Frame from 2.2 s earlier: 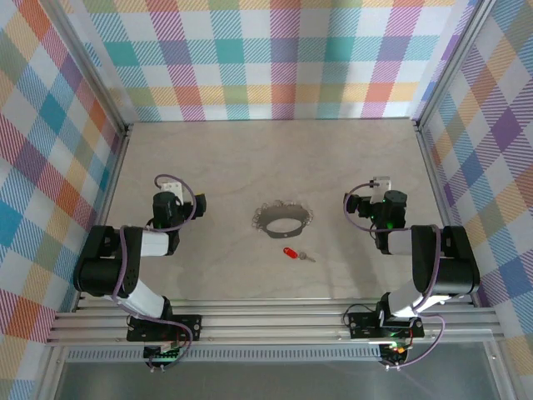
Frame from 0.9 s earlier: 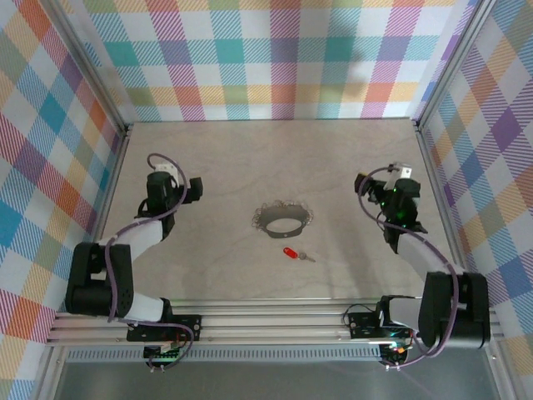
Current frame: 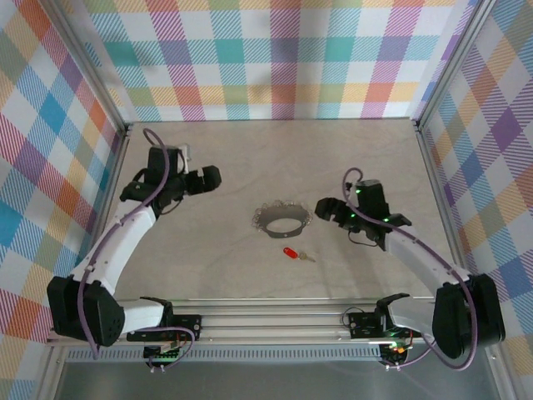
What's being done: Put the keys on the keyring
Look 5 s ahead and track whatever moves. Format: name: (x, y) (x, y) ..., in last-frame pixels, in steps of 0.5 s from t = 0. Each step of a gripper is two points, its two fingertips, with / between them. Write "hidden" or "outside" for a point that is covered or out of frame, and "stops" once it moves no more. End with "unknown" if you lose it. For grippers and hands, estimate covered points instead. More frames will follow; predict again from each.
robot's left gripper: (188, 182)/(216, 176) (236, 220)/(263, 219) (261, 227)/(287, 225) (265, 224)/(290, 222) (257, 213)/(282, 209) (259, 202)/(283, 198) stops
robot's right gripper: (318, 208)/(336, 216) (310, 220)/(328, 226) (307, 228)/(320, 233) (300, 226)/(311, 230) (297, 221)/(305, 223) (297, 223)/(305, 225) (290, 233)/(297, 234) (288, 224)/(296, 225) stops

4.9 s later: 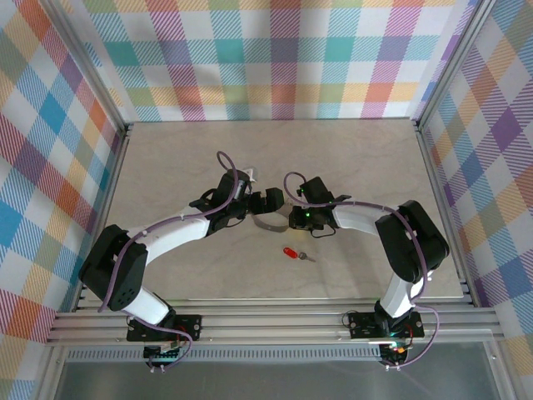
large metal keyring with small rings: (276, 214) (276, 214) (276, 214) (276, 214) (276, 214) (276, 214) (276, 214) (283, 211) (293, 206) (291, 207) (295, 195)
robot's left gripper: (257, 201)/(281, 197) (257, 201)/(281, 197) (257, 201)/(281, 197) (257, 201)/(281, 197) (257, 201)/(281, 197) (257, 201)/(281, 197) (257, 201)/(281, 197) (253, 187)/(278, 182) (246, 169)/(270, 168) (269, 162)/(278, 164) (279, 165)/(283, 167)
robot's right gripper: (291, 223)/(295, 223) (292, 225)/(294, 225) (292, 226)/(294, 226) (292, 225)/(294, 226) (291, 225)/(295, 225) (293, 225)/(296, 225) (294, 224)/(294, 224) (295, 212)/(295, 212) (302, 178)/(302, 178) stops

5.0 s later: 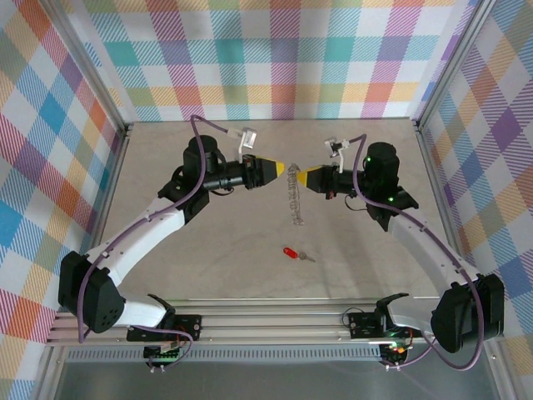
large metal keyring with small rings: (295, 195) (296, 202) (296, 202) (296, 200) (296, 201) (295, 207) stops
robot's left gripper: (279, 165)/(284, 167) (290, 172)/(294, 174) (293, 172)/(297, 175) (297, 172)/(297, 172) (297, 174)/(297, 174) (294, 180)/(294, 180) (297, 181)/(297, 181) (298, 183)/(299, 183) (299, 184)/(299, 184) (298, 183)/(299, 183) (295, 177)/(295, 177)
robot's right gripper: (299, 175)/(299, 175) (298, 176)/(298, 176) (299, 176)/(299, 176) (299, 175)/(299, 175) (298, 175)/(300, 173) (313, 174)/(316, 170) (309, 180)/(312, 177) (305, 181)/(307, 179) (302, 183)/(303, 181) stops

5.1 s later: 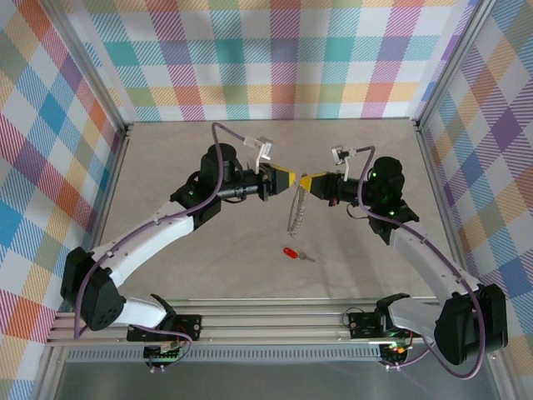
robot's left gripper: (291, 173)/(293, 175) (262, 161)/(280, 164) (278, 172)/(287, 177) (291, 171)/(295, 174) (296, 170)/(298, 172) (299, 172)/(299, 173) (299, 175)/(300, 177) (302, 179)/(302, 179) (296, 184)/(296, 184) (292, 182)/(292, 182) (291, 178)/(291, 178)
robot's right gripper: (302, 180)/(302, 180) (303, 180)/(303, 180) (305, 179)/(305, 179) (305, 177)/(305, 177) (305, 177)/(305, 177) (305, 177)/(305, 177) (305, 177)/(305, 177) (305, 177)/(305, 177) (321, 178)/(326, 174) (324, 184)/(330, 182) (322, 188)/(327, 187)

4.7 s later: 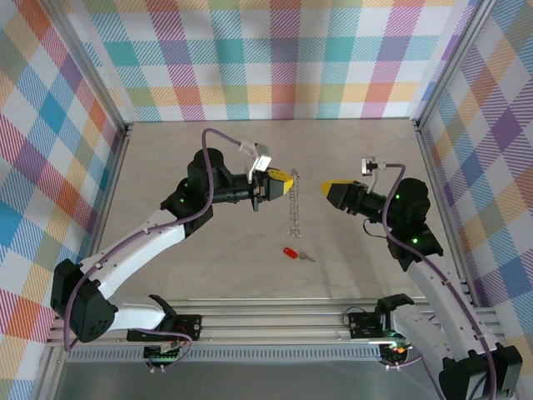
large metal keyring with small rings: (294, 203) (291, 202) (287, 200) (284, 199) (275, 199) (268, 200) (268, 200) (265, 202) stops
robot's left gripper: (292, 181)/(293, 181) (287, 175)/(287, 175) (281, 171)/(281, 171) (281, 171)/(281, 171) (274, 174)/(275, 174) (263, 180)/(263, 180) (262, 180)/(262, 180) stops
robot's right gripper: (322, 185)/(328, 183) (321, 188)/(326, 188) (319, 194)/(324, 194) (318, 196)/(324, 196) (307, 223)/(317, 225) (296, 247)/(306, 247) (292, 251)/(302, 249) (294, 252)/(301, 251) (304, 246)/(305, 246) (300, 240)/(312, 239) (294, 251)/(308, 248)

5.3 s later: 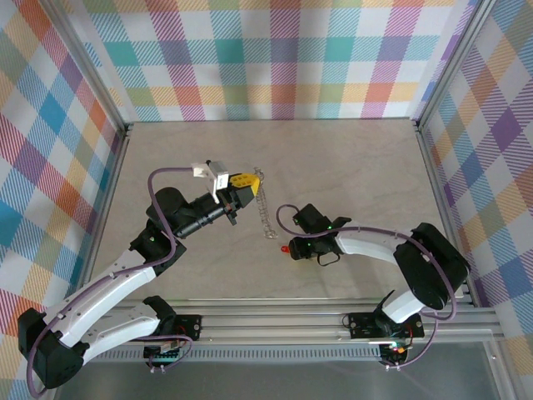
large metal keyring with small rings: (263, 203) (262, 202) (262, 201) (262, 201) (262, 203) (265, 202) (264, 203) (266, 206) (270, 207) (277, 207) (283, 208)
key with red tag: (296, 252) (301, 250) (305, 249) (307, 248) (307, 249) (307, 249) (307, 249) (312, 231) (309, 215) (307, 205) (308, 201)
robot's left gripper: (258, 179)/(258, 179) (258, 179)/(258, 179) (258, 179)/(258, 179) (258, 179)/(258, 179) (258, 179)/(258, 179) (259, 179)/(259, 179) (259, 179)/(259, 179) (262, 181)/(262, 181) (267, 183)/(267, 183) (276, 186)/(276, 187) (283, 186)/(283, 186)
robot's right gripper: (295, 251)/(308, 248) (302, 246)/(311, 245) (311, 238)/(320, 238) (307, 241)/(316, 241) (305, 241)/(313, 241) (308, 244)/(313, 243) (309, 243)/(309, 243) (315, 225)/(316, 225) (313, 206)/(313, 206) (312, 197)/(312, 197) (316, 188)/(316, 188)

